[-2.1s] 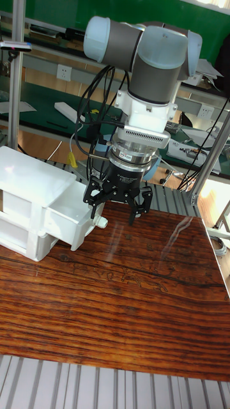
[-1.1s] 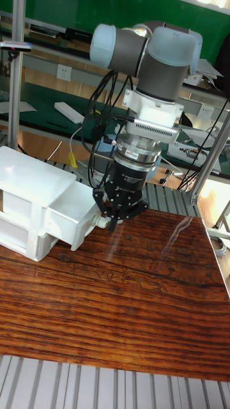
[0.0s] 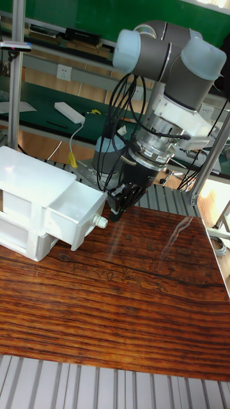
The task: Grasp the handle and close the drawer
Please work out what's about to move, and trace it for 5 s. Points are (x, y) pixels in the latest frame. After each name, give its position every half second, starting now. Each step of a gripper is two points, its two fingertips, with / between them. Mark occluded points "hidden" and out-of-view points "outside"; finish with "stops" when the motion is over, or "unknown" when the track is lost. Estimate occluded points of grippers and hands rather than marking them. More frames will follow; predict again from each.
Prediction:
black two-finger gripper: (113, 221)/(116, 220) (110, 221)/(116, 219) (107, 221)/(115, 218) (104, 221)/(113, 217) (102, 221)/(110, 217) (101, 222)/(108, 217) (99, 223)/(106, 218) (99, 224)/(105, 219) (98, 225)/(104, 220) (97, 225)/(102, 220) (96, 225)/(101, 220)

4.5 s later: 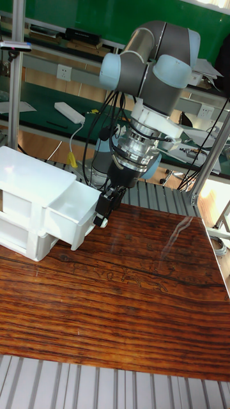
white plastic drawer with white knob: (58, 207) (58, 207) (58, 207) (55, 206) (51, 204) (48, 203) (43, 201) (39, 200) (35, 198) (32, 196) (29, 195)
black two-finger gripper: (97, 225)/(102, 220) (96, 225)/(101, 220) (96, 225)/(101, 220) (93, 224)/(98, 219) (89, 222)/(94, 217) (85, 221)/(90, 216) (80, 220)/(86, 215) (75, 218)/(81, 213) (71, 215)/(77, 211) (68, 214)/(74, 210) (64, 213)/(70, 208)

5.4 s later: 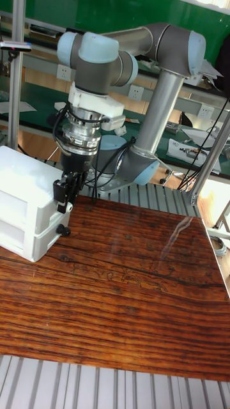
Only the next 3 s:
black two-finger gripper: (61, 212)/(68, 207) (60, 213)/(68, 207) (61, 213)/(69, 206) (71, 211)/(77, 207) (81, 210)/(85, 208) (92, 216)/(95, 216) (101, 226)/(104, 226)

